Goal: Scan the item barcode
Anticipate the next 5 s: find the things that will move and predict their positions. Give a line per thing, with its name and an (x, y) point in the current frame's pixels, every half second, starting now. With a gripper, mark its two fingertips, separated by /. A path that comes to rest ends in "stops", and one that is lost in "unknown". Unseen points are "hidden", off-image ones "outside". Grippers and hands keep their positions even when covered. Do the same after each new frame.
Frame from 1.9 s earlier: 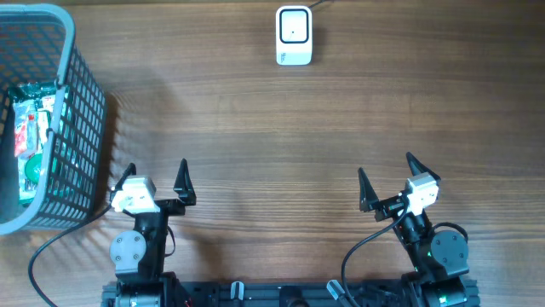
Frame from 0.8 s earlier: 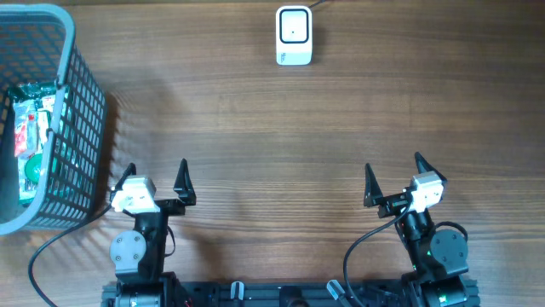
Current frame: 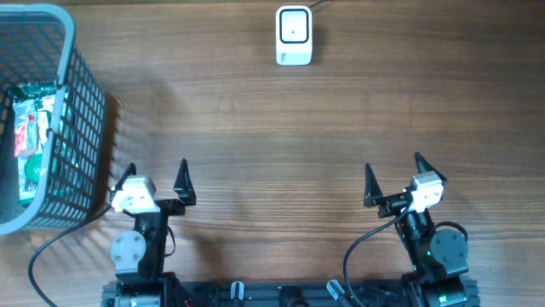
robot's left gripper: (137, 164)/(181, 161) (137, 164)/(181, 161) (137, 164)/(181, 161) (137, 164)/(181, 161) (126, 161)/(172, 156) (88, 153)/(147, 151) (26, 111)/(102, 106) (82, 34)/(141, 23) outside/(9, 52) (5, 159)/(42, 123) (21, 187)/(55, 152)

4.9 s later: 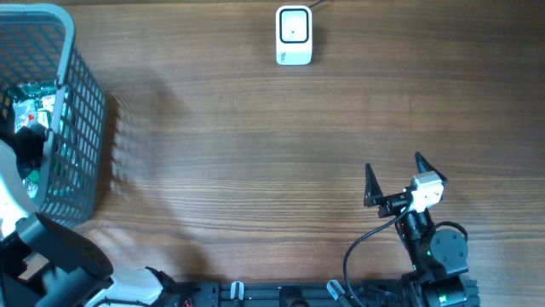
green-lidded jar: (35, 168) (35, 168) hidden hidden hidden hidden (3, 36) (162, 61) hidden hidden hidden
robot's left gripper: (21, 183)/(55, 149) (16, 187)/(49, 151) (30, 189)/(61, 155) (35, 188)/(62, 158) (40, 181)/(60, 161) outside outside/(18, 39) (154, 70)/(180, 63) (280, 127)/(303, 129) (318, 155)/(339, 158) (310, 149)/(345, 166)

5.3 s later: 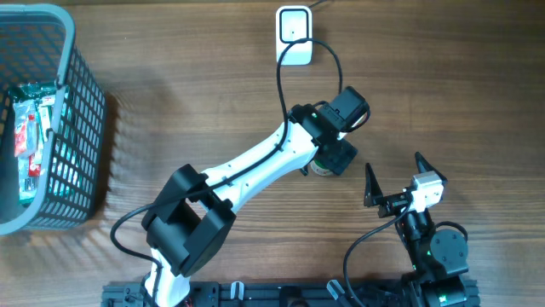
robot's left gripper: (313, 135)/(342, 159) (316, 143)/(340, 168) (321, 147)/(340, 168) (321, 149)/(341, 157) (315, 153)/(354, 157) (314, 151)/(355, 156) (301, 108)/(344, 114) (20, 9)/outside outside outside/(31, 92) (7, 124)/(51, 110)

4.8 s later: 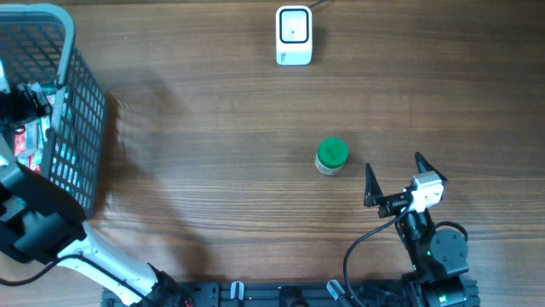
teal soft packet: (28, 125) (28, 125) hidden hidden hidden hidden hidden hidden (10, 111) hidden (32, 92)
red stick sachet: (34, 146) (34, 146) (34, 146) (34, 146) (34, 146) (34, 146) (34, 146) hidden (3, 121) hidden (36, 99)
robot's left gripper: (7, 124)/(51, 108) (14, 130)/(57, 118) (15, 130)/(57, 120) (26, 127)/(66, 120) (38, 137)/(76, 130) (38, 137)/(77, 131) (52, 135)/(62, 133) (50, 132)/(56, 130) (26, 120)/(33, 118) outside outside/(3, 68)

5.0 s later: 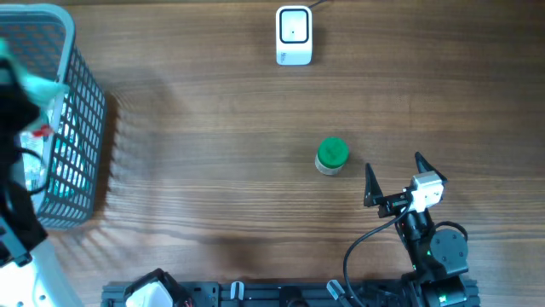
teal soft packet: (32, 92) (165, 113) (219, 138) (242, 151) stops
red stick sachet: (36, 99) (154, 123) (205, 145) (227, 156) stops
robot's left gripper: outside/(3, 68) (157, 105)/(165, 103) (225, 137)/(232, 137) (219, 143)/(252, 144) (219, 132)/(244, 133) (223, 137)/(234, 139) (211, 136)/(249, 149) (225, 107)/(265, 114) (228, 107)/(262, 111) (226, 115)/(265, 115) (213, 137)/(246, 124)

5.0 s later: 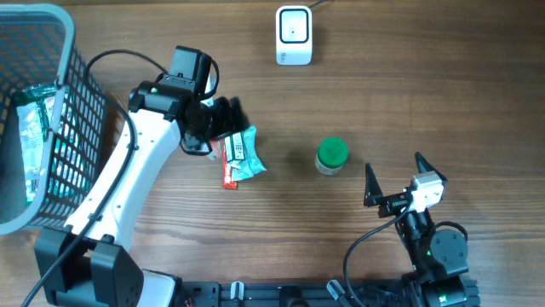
red and white tissue pack: (214, 145) (216, 146) (222, 144) (221, 142) (224, 157) (229, 162) (231, 163) (227, 159) (225, 158) (231, 162) (235, 165)
robot's left gripper: (213, 137)/(246, 124) (219, 138)/(254, 122) (226, 136)/(261, 116) (223, 134)/(256, 110) (224, 157)/(256, 129) (235, 161)/(268, 134) (239, 162)/(273, 136) (234, 167)/(267, 141) (222, 162)/(255, 139) (223, 160)/(256, 138) (237, 161)/(268, 139)
robot's right gripper: (368, 165)/(414, 154) (361, 168)/(395, 152) (334, 164)/(353, 145) (281, 161)/(284, 155) (246, 184)/(259, 173) (235, 169)/(252, 155) (235, 168)/(254, 154) (248, 160)/(270, 150) (235, 158)/(256, 144) (234, 168)/(234, 168) (241, 153)/(241, 153)

